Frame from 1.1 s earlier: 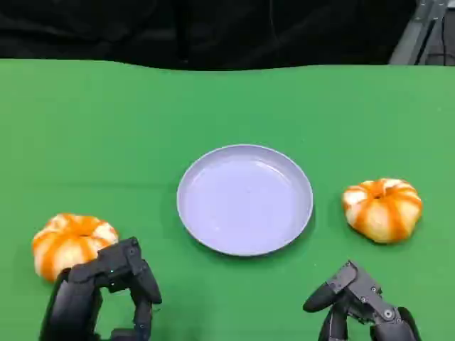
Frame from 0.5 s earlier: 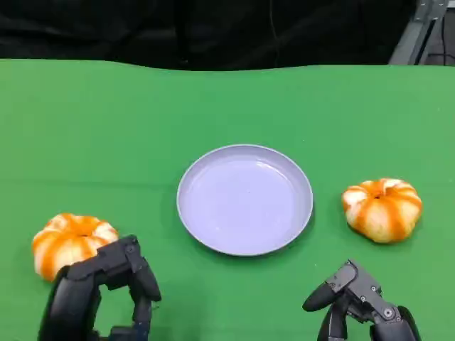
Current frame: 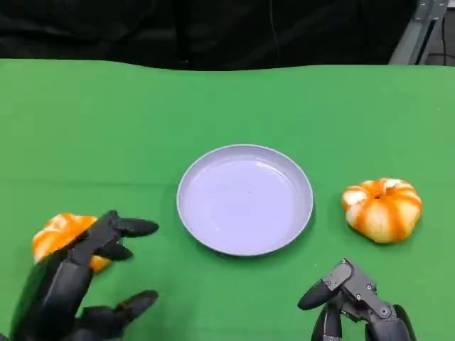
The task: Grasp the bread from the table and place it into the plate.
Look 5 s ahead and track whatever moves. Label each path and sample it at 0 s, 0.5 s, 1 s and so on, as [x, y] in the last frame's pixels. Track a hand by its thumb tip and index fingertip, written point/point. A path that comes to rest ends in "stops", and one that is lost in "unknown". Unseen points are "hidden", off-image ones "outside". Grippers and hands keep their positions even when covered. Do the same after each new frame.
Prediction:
orange striped bread: [75, 247] [75, 247] [91, 233] [111, 216] [131, 199] [173, 203] [220, 213] [248, 219] stops
left robot hand: [156, 294]/[158, 227] [112, 280]/[119, 200] [114, 261]/[125, 191] [129, 241]/[142, 187] [143, 221]/[160, 182] [187, 215]/[202, 174] [239, 214]/[250, 165] [258, 215]/[265, 159] [226, 220]/[232, 158] [176, 240]/[192, 203] [129, 273]/[157, 278]
right robot hand: [336, 300]/[299, 305] [334, 299]/[297, 304] [334, 299]/[297, 305] [334, 300]/[297, 306] [333, 300]/[297, 307] [332, 302]/[295, 309] [331, 303]/[293, 311] [331, 304]/[293, 313] [332, 305]/[294, 313] [333, 305]/[296, 311] [336, 303]/[299, 310]

